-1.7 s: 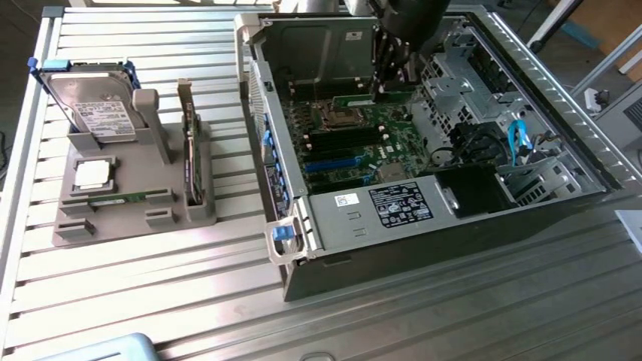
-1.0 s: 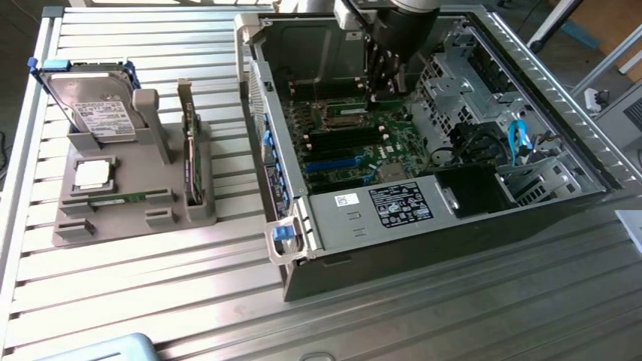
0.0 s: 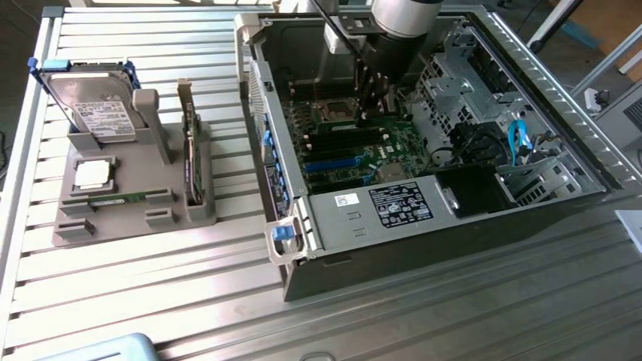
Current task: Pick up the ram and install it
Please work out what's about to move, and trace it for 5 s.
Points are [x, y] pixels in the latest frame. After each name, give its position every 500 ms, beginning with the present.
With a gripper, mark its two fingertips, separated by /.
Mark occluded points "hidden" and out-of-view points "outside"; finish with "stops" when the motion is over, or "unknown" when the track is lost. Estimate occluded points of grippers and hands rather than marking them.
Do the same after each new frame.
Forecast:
green RAM stick: [356, 126] [355, 130] [354, 132] [354, 132] [354, 134] [353, 135] stops

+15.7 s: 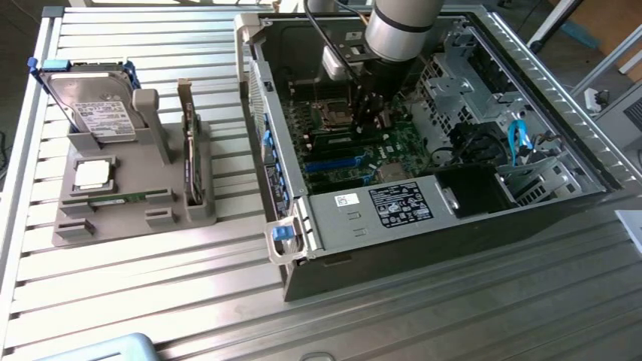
gripper: [357, 132]/[358, 134] [357, 132]/[358, 134] [357, 132]/[358, 134] [356, 129]/[360, 137] [356, 129]/[360, 137] [358, 122]/[362, 130] [360, 117]/[364, 125] [362, 114]/[366, 122] [365, 109]/[369, 117] [370, 99]/[374, 107] [372, 96]/[377, 104]

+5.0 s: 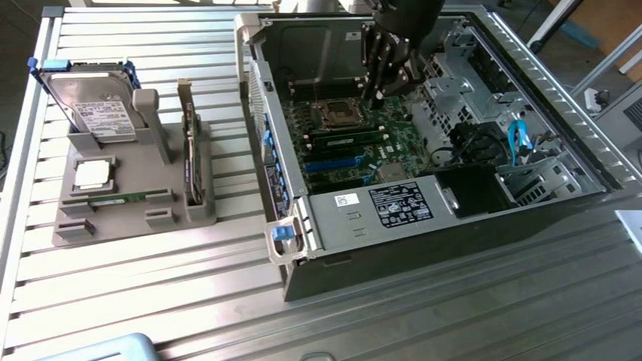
gripper: [372, 96]/[377, 104] [374, 100]/[375, 100] [374, 100]/[375, 100] [374, 100]/[375, 100] [374, 100]/[374, 100] [372, 96]/[372, 96] [371, 93]/[371, 93] [377, 93]/[377, 93] [389, 92]/[390, 93] [405, 91]/[405, 92] [407, 91]/[407, 92]

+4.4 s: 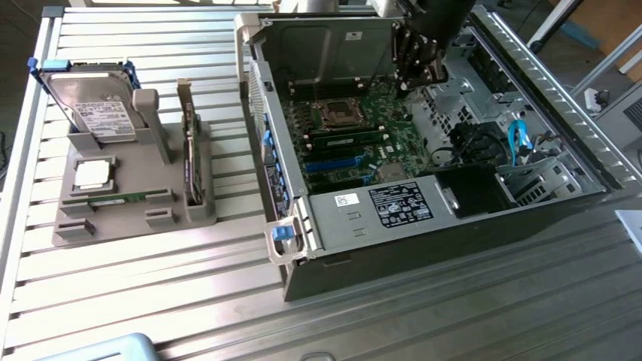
gripper: [402, 92]/[402, 92] [407, 91]/[407, 92] [407, 92]/[407, 92] [403, 98]/[403, 99] [400, 103]/[400, 104] [396, 111]/[396, 111] [391, 118]/[391, 118] [387, 124]/[387, 125] stops

